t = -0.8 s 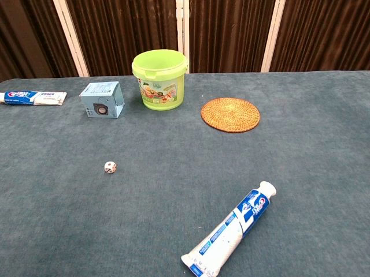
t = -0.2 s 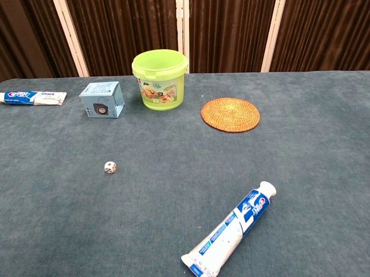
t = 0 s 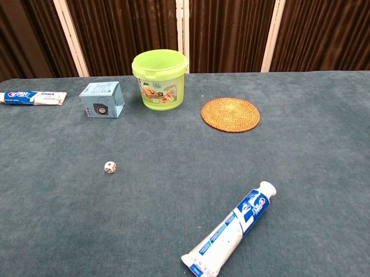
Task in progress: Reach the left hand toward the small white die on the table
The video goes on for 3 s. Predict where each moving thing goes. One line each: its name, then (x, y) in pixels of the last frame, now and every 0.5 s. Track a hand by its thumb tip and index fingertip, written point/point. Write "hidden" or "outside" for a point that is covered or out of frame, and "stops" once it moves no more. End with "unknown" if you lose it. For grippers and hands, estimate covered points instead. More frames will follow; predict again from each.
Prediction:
small white die: (110, 167) (110, 167) (110, 167) (110, 167) (114, 156) (130, 120) (185, 139)
left robot hand with orange fingertips: outside (51, 148)/(63, 130) (101, 163)/(108, 151) (108, 171)/(114, 163) (111, 159)/(117, 152) (127, 123)/(134, 115) (121, 122)/(137, 89)

